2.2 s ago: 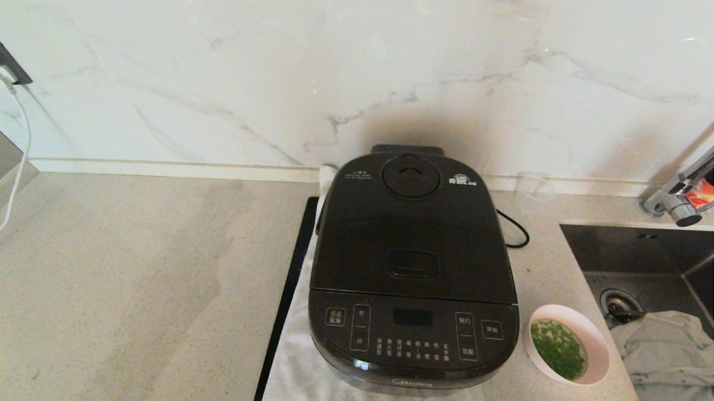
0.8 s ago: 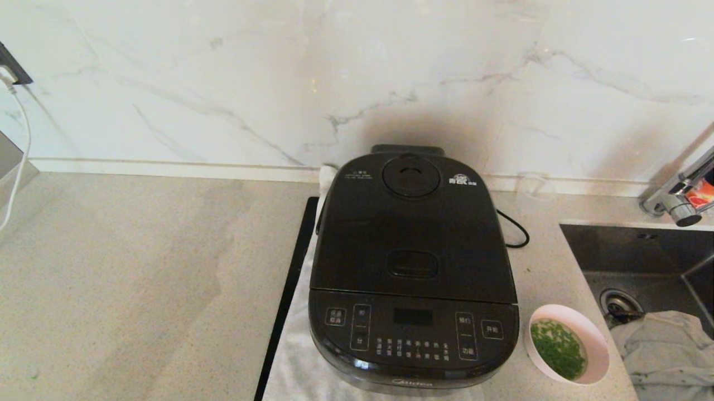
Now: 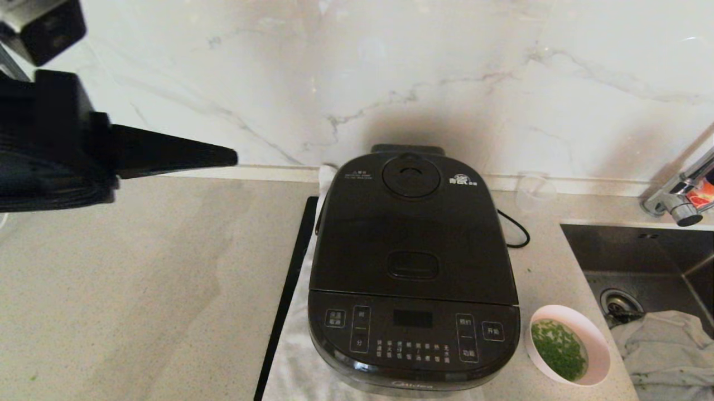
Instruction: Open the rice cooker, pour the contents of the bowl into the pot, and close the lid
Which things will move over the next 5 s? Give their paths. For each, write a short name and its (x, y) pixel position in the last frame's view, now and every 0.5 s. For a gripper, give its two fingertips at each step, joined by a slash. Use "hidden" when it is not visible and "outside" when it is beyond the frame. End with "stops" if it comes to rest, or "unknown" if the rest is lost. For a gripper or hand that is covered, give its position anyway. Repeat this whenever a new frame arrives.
black rice cooker lid: (412, 228) (412, 228) (412, 228) (412, 228) (412, 228) (412, 228) (413, 227) (434, 172) (435, 89) stops
left gripper: (235, 155)/(235, 160) (358, 209)/(358, 215) (388, 242)/(388, 247) (410, 270)/(410, 276) (412, 267)/(412, 272) (414, 264)/(414, 269) (411, 256)/(411, 262) (376, 144)/(376, 150) (216, 48)/(216, 56) (182, 277)/(182, 287) (325, 289)/(325, 297)

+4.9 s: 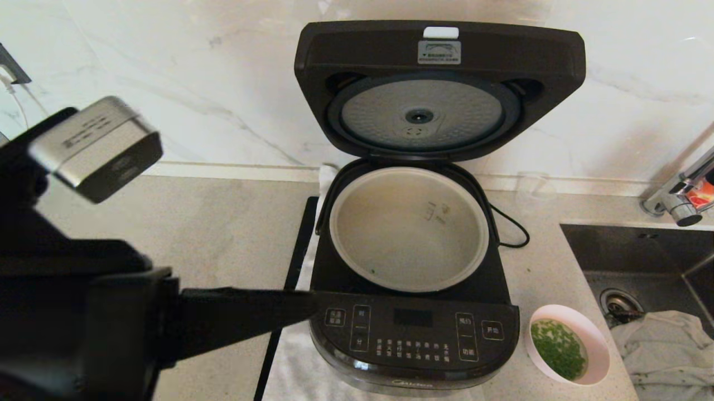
black rice cooker lid: (435, 86) (435, 86) (435, 86) (435, 85) (435, 84) (435, 79) (435, 71) stops
left gripper: (319, 299)/(319, 306) (360, 229)/(360, 236) (402, 160)/(402, 166) (431, 108)/(431, 114) (434, 93)/(434, 99) (434, 80)/(434, 86) (432, 73)/(432, 79) (429, 73)/(429, 78) (427, 77)/(427, 83) (415, 83)/(415, 89) (312, 109)/(314, 115)

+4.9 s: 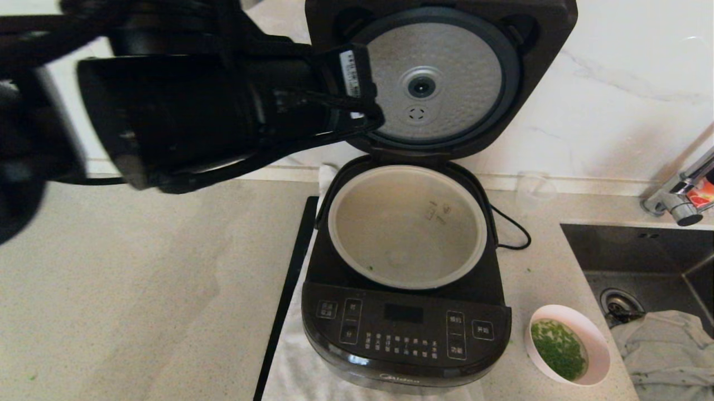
left gripper: (374, 87)/(374, 94) (142, 168)/(151, 175) outside outside outside outside outside outside outside outside outside

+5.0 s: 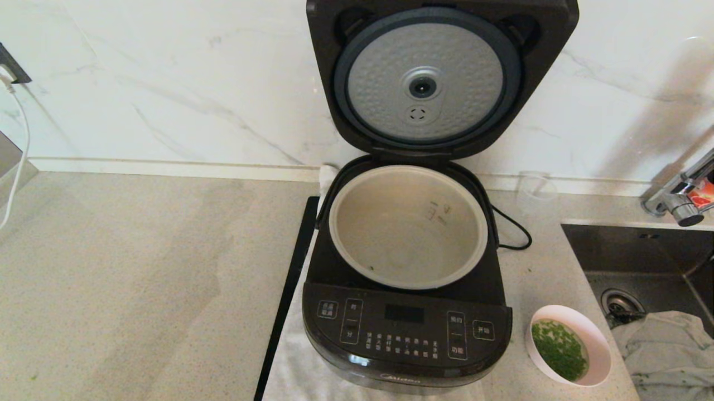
right gripper: outside (666, 260)/(704, 262) (651, 251)/(688, 255) (644, 244)/(681, 248) (641, 239)/(678, 242) (638, 237)/(676, 239) (640, 246)/(677, 246) (646, 253)/(681, 252) (654, 256)/(687, 254) (662, 259)/(693, 256) (678, 329)/(707, 350)

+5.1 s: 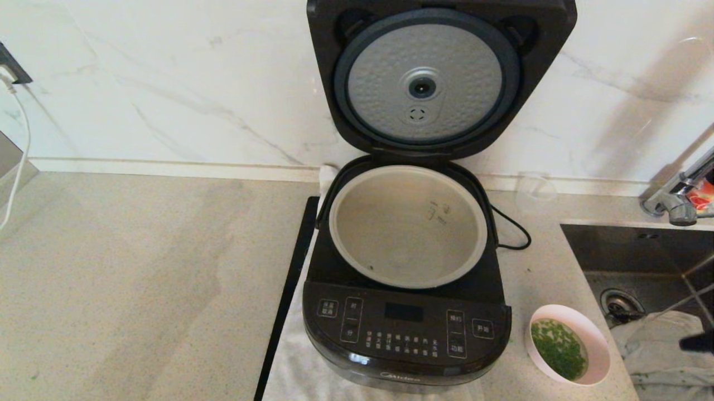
pink bowl of chopped greens: (568, 345) (568, 345) (568, 345) (568, 345) (568, 345) (568, 344) (568, 343) (565, 332) stops
right gripper: (681, 341)/(710, 365) outside outside (631, 400)/(666, 400) (614, 400)/(652, 400) (597, 395)/(637, 400) (582, 387)/(624, 400) (578, 369)/(625, 393) (570, 335)/(628, 361) (568, 323)/(624, 349) (568, 323)/(624, 351)

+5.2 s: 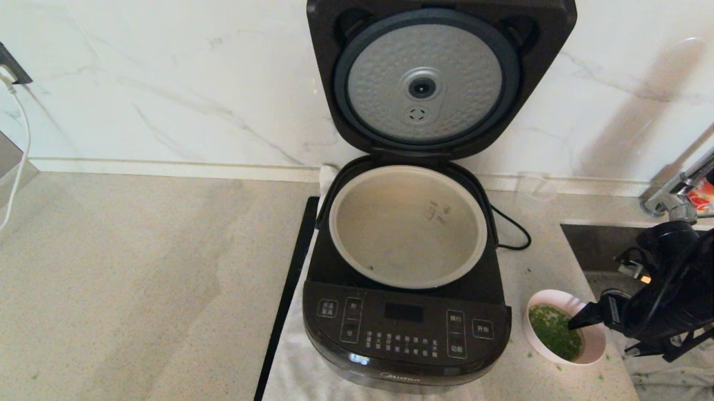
pink bowl of chopped greens: (563, 327) (570, 324) (574, 320) (587, 310) (620, 292) (678, 284) (707, 284) (713, 283) stops
right gripper: (568, 324)/(625, 352) (583, 328)/(613, 342) (594, 331)/(603, 335) (607, 323)/(615, 328) (641, 310)/(648, 315) (698, 304)/(700, 309) outside outside outside outside outside

